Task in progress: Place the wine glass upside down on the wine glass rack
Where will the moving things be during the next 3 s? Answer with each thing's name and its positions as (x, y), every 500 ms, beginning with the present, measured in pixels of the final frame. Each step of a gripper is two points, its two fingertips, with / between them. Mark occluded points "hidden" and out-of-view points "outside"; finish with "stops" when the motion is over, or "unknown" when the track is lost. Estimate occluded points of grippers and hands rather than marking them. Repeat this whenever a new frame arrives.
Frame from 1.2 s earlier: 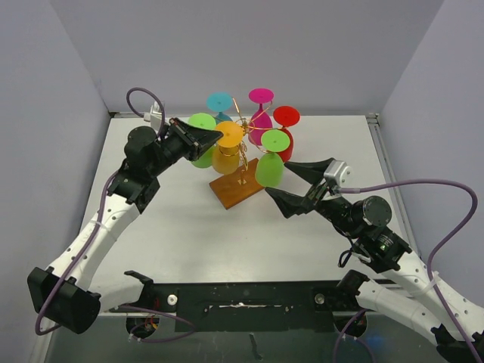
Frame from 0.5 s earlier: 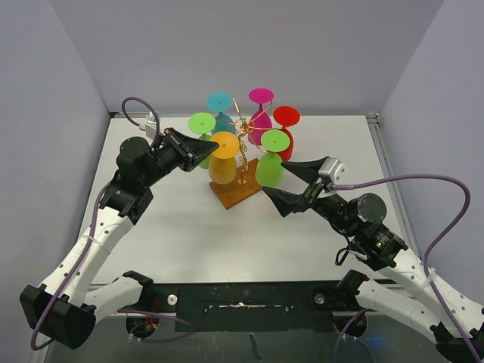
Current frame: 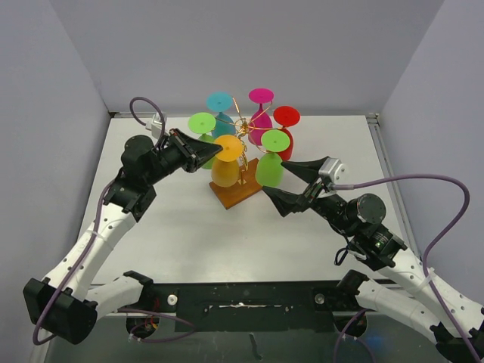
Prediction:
orange wine glass: (226, 166) (228, 166) (230, 171) (235, 171) stops
robot's left gripper: (220, 146)/(220, 146) (226, 147)/(226, 147) (229, 152)/(230, 150) (230, 164)/(233, 160) (205, 172)/(215, 172) (153, 169)/(170, 169) (122, 170)/(141, 169)
robot's right gripper: (264, 183)/(280, 163) (264, 184)/(281, 163) (265, 184)/(282, 164) (266, 183)/(283, 163) (293, 178)/(315, 175) (356, 179)/(378, 189) (372, 181)/(396, 192)

